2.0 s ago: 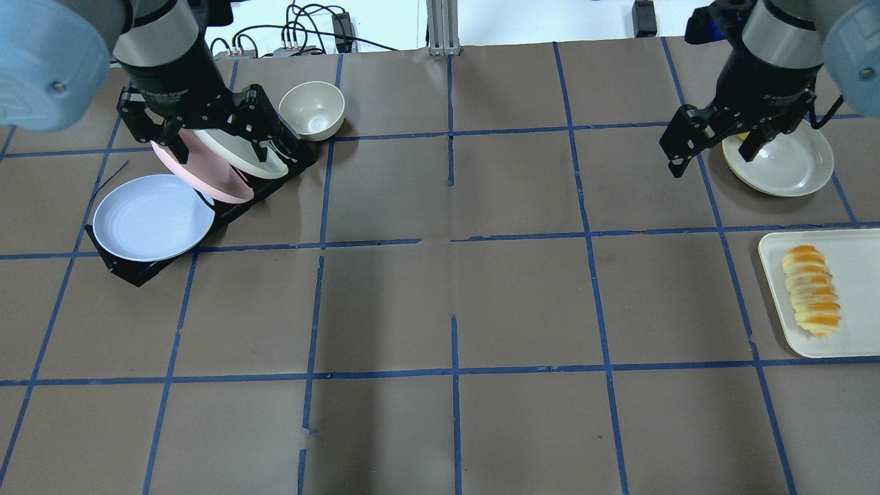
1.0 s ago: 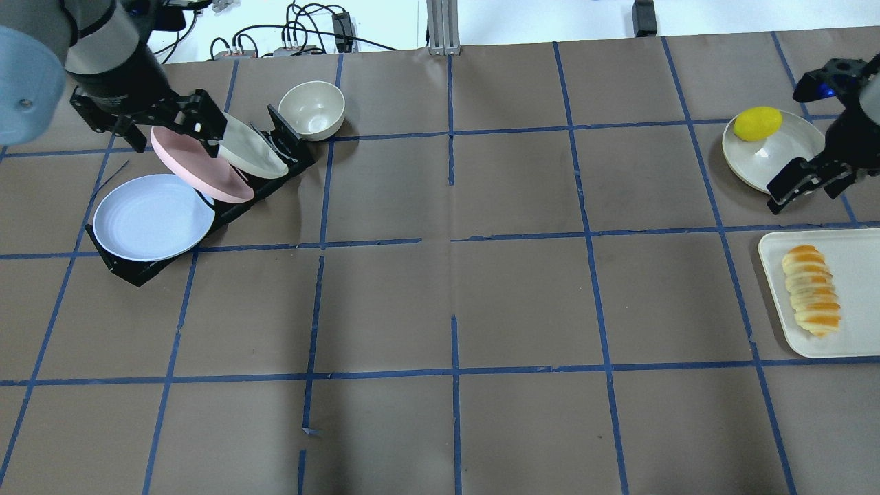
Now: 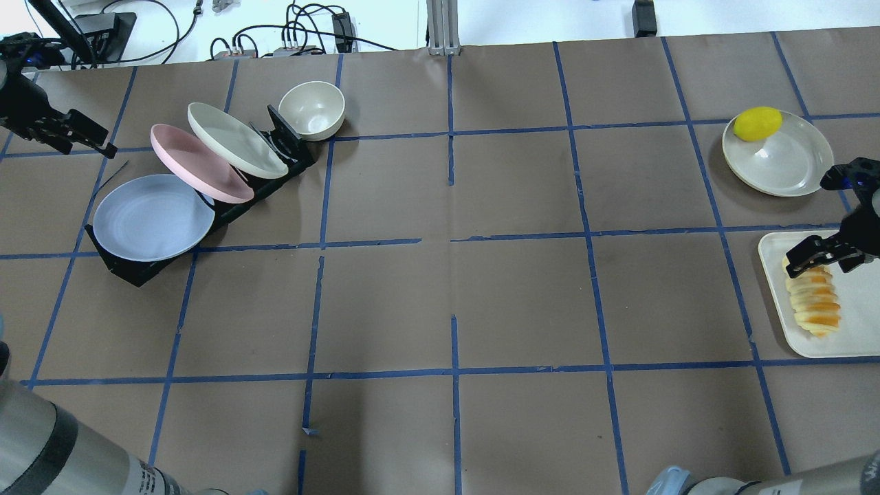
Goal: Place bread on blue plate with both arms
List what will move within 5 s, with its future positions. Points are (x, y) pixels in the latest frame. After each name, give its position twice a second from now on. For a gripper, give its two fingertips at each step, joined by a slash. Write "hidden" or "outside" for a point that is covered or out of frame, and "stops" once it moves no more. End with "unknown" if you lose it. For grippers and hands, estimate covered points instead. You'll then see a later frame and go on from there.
blue plate: (153, 217) (153, 217) (153, 217) (153, 217) (151, 209) (125, 197) (92, 194) (130, 177) (314, 127) (422, 137) (454, 178)
golden bread loaf: (811, 290) (811, 290) (811, 290) (811, 290) (820, 284) (855, 239) (852, 181) (801, 167) (708, 179) (667, 195) (653, 199)
robot's left gripper: (69, 150)/(111, 154) (111, 162)/(146, 163) (118, 177)/(151, 177) (116, 187)/(142, 185) (122, 183)/(124, 182) (92, 172)/(94, 172) (44, 167)/(47, 167) (122, 151)/(124, 151) (279, 116)/(282, 115) (368, 135)/(370, 134) (391, 195)/(393, 194)
robot's right gripper: (791, 272)/(841, 267) (787, 283)/(835, 280) (788, 289)/(834, 287) (793, 294)/(819, 293) (810, 288)/(817, 287) (851, 250)/(859, 249) (842, 182)/(851, 180) (753, 173)/(763, 171) (685, 186)/(696, 184) (655, 198)/(665, 198) (641, 200)/(651, 200)

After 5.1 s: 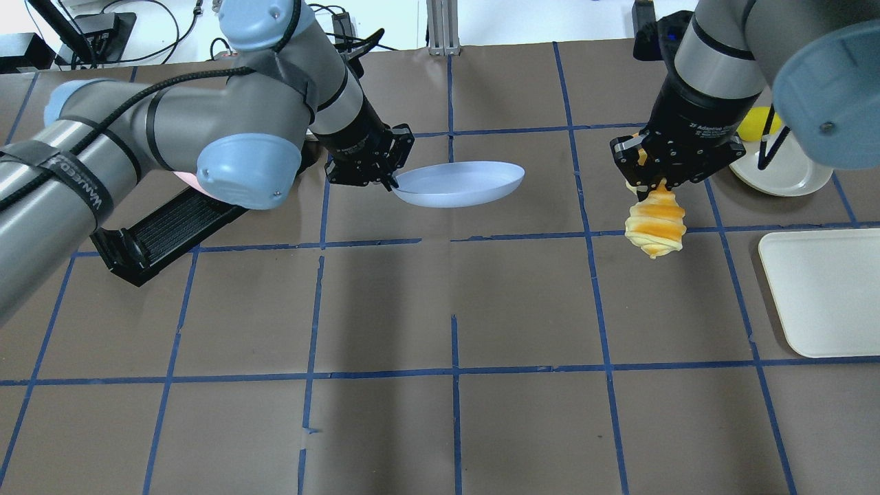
blue plate: (458, 183) (465, 219) (470, 268) (473, 275) stops
golden bread loaf: (652, 199) (649, 198) (644, 199) (611, 206) (507, 229) (486, 248) (466, 267) (471, 270) (478, 272) stops
robot's left gripper: (392, 200)/(394, 199) (410, 223)/(413, 221) (390, 226)/(422, 209) (289, 177)/(342, 162) (180, 147)/(234, 137) (163, 134)/(217, 129) (150, 118)/(206, 117) (147, 122)/(204, 122) stops
robot's right gripper: (640, 200)/(651, 199) (639, 199)/(649, 198) (638, 199)/(648, 198) (584, 207)/(594, 207) (486, 223)/(495, 222) (448, 243)/(455, 242) (457, 266)/(464, 265) (463, 268)/(473, 267) (447, 271)/(487, 265) (449, 227)/(501, 221) (492, 175)/(546, 170)

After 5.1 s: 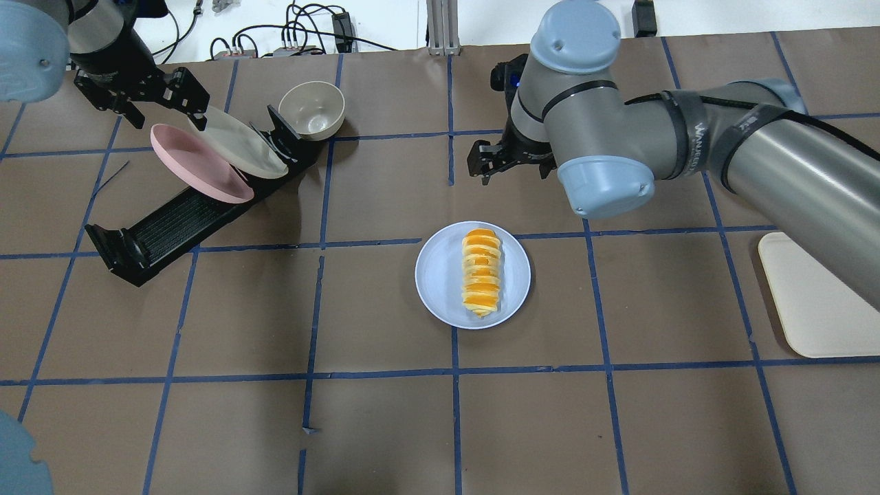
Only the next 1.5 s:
robot's right gripper: (499, 172)/(553, 167) (561, 159)/(624, 156) (586, 172)/(658, 169) (591, 174)/(665, 171)

